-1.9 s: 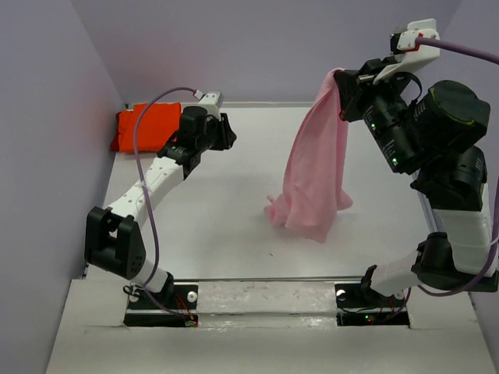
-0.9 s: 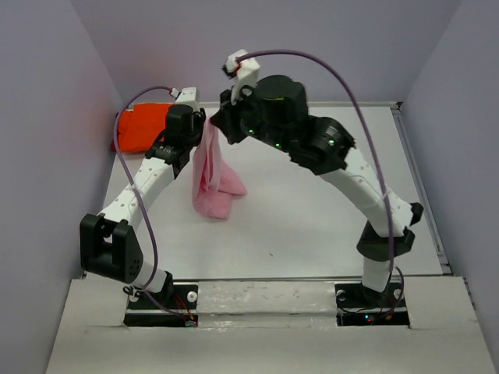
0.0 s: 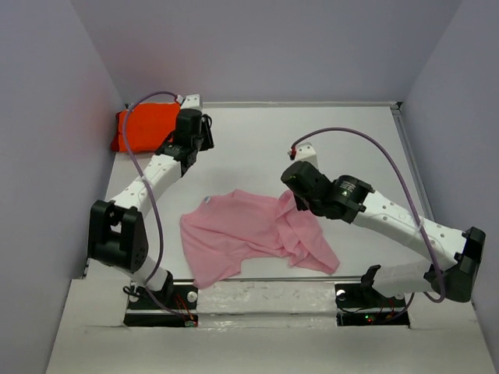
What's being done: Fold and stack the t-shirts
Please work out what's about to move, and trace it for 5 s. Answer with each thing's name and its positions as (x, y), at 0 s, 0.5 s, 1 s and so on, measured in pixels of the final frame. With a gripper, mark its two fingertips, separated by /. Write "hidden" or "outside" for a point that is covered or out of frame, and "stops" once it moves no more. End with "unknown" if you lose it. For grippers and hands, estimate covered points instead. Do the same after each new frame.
pink t-shirt: (251, 234) (252, 233) (252, 233) (252, 233) (253, 233) (253, 233) (253, 233) (246, 217) (235, 195) (235, 204) (242, 212)
robot's left gripper: (201, 138)/(210, 137) (221, 179)/(227, 178) (226, 195)/(232, 195) (236, 198)/(242, 198) (241, 187)/(246, 187) (239, 189)/(246, 189) (241, 191)/(241, 191) (239, 178)/(239, 178) (209, 107)/(209, 107) (206, 135)/(206, 135) (226, 212)/(226, 212)
robot's right gripper: (302, 193)/(302, 193) (304, 188)/(304, 188) (302, 187)/(302, 187) (302, 190)/(302, 190) (303, 194)/(303, 194) (303, 193)/(303, 193) (303, 194)/(303, 194) (306, 192)/(306, 192) (316, 186)/(316, 186) (324, 183)/(324, 183) (321, 184)/(321, 184)

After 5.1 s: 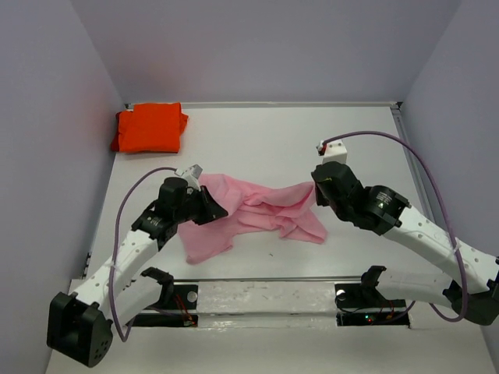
pink t-shirt: (243, 213) (242, 213) (242, 213) (243, 213) (246, 214) (250, 216) (252, 217) (252, 217) (250, 203) (243, 181) (267, 192)
robot's left gripper: (226, 212)/(227, 212) (219, 191)/(233, 187) (213, 211)/(226, 207) (209, 214)/(223, 213) (206, 228)/(220, 227) (209, 231)/(222, 231) (215, 229)/(223, 229) (221, 228)/(221, 228) (201, 149)/(201, 149) (152, 116)/(152, 116) (145, 118)/(145, 118)
robot's right gripper: (320, 183)/(320, 183) (318, 182)/(318, 182) (313, 180)/(313, 180) (313, 180)/(313, 180) (315, 177)/(315, 177) (318, 176)/(318, 176) (320, 176)/(320, 176) (322, 175)/(322, 175) (329, 174)/(329, 174) (359, 136)/(359, 136) (416, 128)/(416, 128)

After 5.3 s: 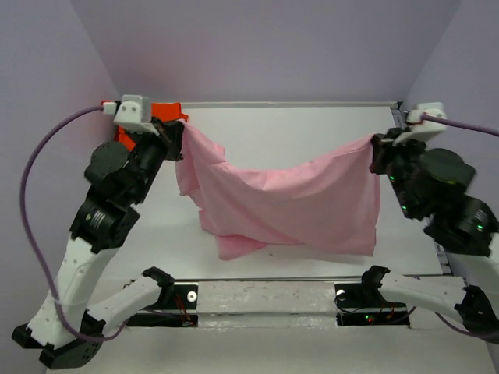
pink t-shirt: (282, 199) (280, 184) (278, 170) (275, 168) (269, 186) (263, 204) (262, 207) (262, 208) (262, 210) (263, 210) (263, 217)
robot's left gripper: (185, 119)/(185, 119) (202, 99)/(202, 99) (178, 98)/(178, 98) (174, 114)/(174, 114) (200, 66)/(200, 66) (208, 142)/(208, 142) (210, 142)/(210, 142) (217, 151)/(217, 151) (208, 162)/(208, 162) (208, 166)/(208, 166) (214, 190)/(214, 190)
robot's right gripper: (371, 131)/(371, 131) (343, 101)/(343, 101) (373, 101)/(373, 101) (412, 106)/(412, 106) (353, 84)/(353, 84) (332, 140)/(332, 140) (329, 153)/(329, 153) (327, 161)/(327, 161) (336, 165)/(336, 165) (341, 161)/(341, 161) (338, 185)/(338, 185)

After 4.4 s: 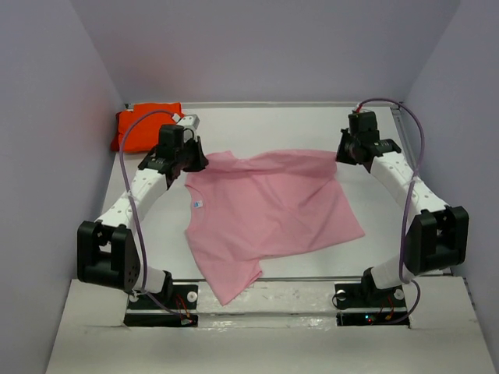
pink t-shirt: (263, 210) (263, 216) (261, 217) (261, 218) (261, 219) (261, 219) (265, 216) (272, 211) (280, 209) stops
robot's left gripper: (207, 162)/(207, 162) (213, 187)/(213, 187) (213, 184)/(213, 184) (208, 169)/(208, 169) (211, 180)/(211, 180) (211, 182)/(211, 182) (211, 182)/(211, 182) (210, 185)/(210, 185) (211, 192)/(211, 192) (212, 188)/(221, 188) (215, 183)/(223, 181)
robot's right gripper: (341, 157)/(341, 157) (339, 181)/(339, 181) (326, 196)/(345, 200) (323, 168)/(343, 172) (308, 176)/(325, 180) (309, 175)/(325, 178) (315, 171)/(315, 171) (320, 157)/(320, 157) (321, 155)/(331, 157) (317, 156)/(330, 159) (314, 158)/(327, 161)

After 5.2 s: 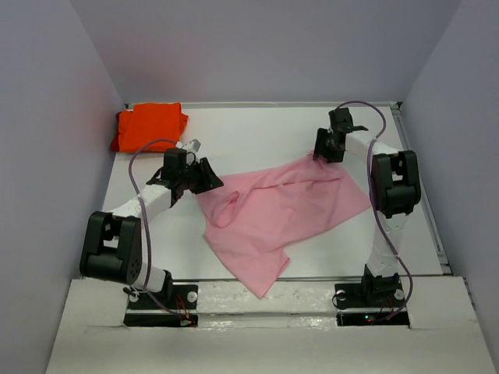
pink t-shirt: (278, 210) (278, 210) (278, 210) (278, 210) (278, 210) (287, 205) (293, 200) stops
robot's left gripper: (216, 185)/(223, 183) (240, 194)/(247, 193) (253, 203)/(260, 202) (274, 201)/(280, 201) (272, 175)/(279, 175) (269, 179)/(276, 180) (265, 182)/(272, 183) (252, 178)/(261, 177) (240, 162)/(251, 161) (230, 172)/(241, 171) (224, 168)/(234, 167)
robot's right gripper: (314, 158)/(327, 161) (313, 158)/(325, 161) (313, 154)/(326, 157) (318, 160)/(318, 160) (320, 160)/(320, 160) (334, 150)/(334, 150) (336, 142)/(350, 145) (328, 143)/(346, 148) (309, 163)/(326, 167) (308, 158)/(325, 162) (309, 155)/(326, 159)

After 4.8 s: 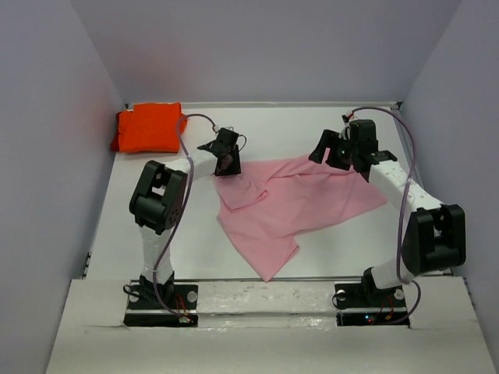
pink t-shirt: (293, 199) (286, 195) (281, 193) (281, 193) (281, 193) (281, 193) (282, 193) (285, 192) (289, 185) (293, 178) (293, 179)
robot's left gripper: (226, 173)/(236, 172) (219, 157)/(229, 156) (212, 147)/(222, 145) (215, 131)/(226, 129) (234, 136)/(244, 135) (237, 135)/(247, 135) (238, 137)/(248, 136) (240, 137)/(250, 137) stops
robot's right gripper: (308, 157)/(325, 162) (309, 155)/(326, 159) (308, 156)/(325, 160) (307, 153)/(325, 157) (319, 132)/(337, 135) (326, 142)/(345, 144) (341, 145)/(341, 145) (344, 144)/(344, 144) (344, 118)/(344, 118) (339, 119)/(358, 125) (331, 137)/(348, 143)

